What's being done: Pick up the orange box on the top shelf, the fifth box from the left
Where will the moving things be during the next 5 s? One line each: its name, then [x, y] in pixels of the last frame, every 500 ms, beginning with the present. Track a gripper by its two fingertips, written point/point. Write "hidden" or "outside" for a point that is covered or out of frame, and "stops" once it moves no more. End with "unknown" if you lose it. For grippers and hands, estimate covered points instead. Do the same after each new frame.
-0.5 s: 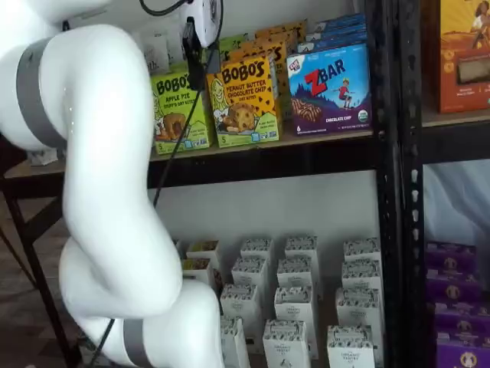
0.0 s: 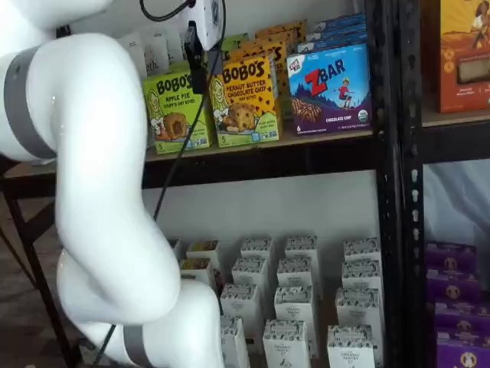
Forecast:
gripper: [202, 90]/[216, 73] [200, 80]/[214, 56] [211, 66]/[224, 41] [226, 65]/[236, 40] [232, 65]/[241, 43] [234, 69]/[243, 48] [233, 78]/[242, 58] [233, 82]/[242, 62] [233, 83]/[243, 64] [234, 87]/[244, 69] [233, 90]/[243, 73]

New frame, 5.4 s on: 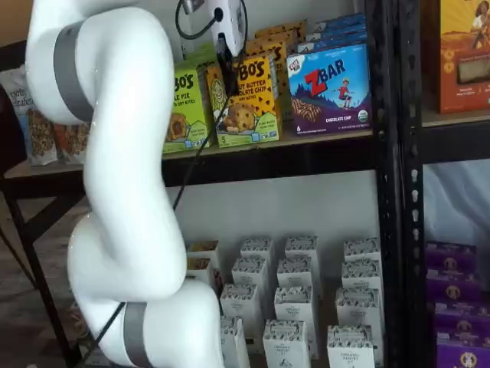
orange Bobo's peanut butter chocolate chip box: [245, 100] [245, 100] [243, 100] [243, 100] [242, 100] [240, 99] [234, 98] [226, 96] [218, 97] [211, 104] [204, 112]
gripper: [234, 92]/[243, 74] [235, 92]/[242, 79] [236, 91]/[241, 80] [236, 91]/[241, 80] [236, 89]/[240, 82] [236, 88]/[238, 84] [231, 84]/[234, 79] [221, 80]/[224, 76] [211, 83]/[214, 78] [204, 91]/[208, 86] [198, 99]/[202, 94]

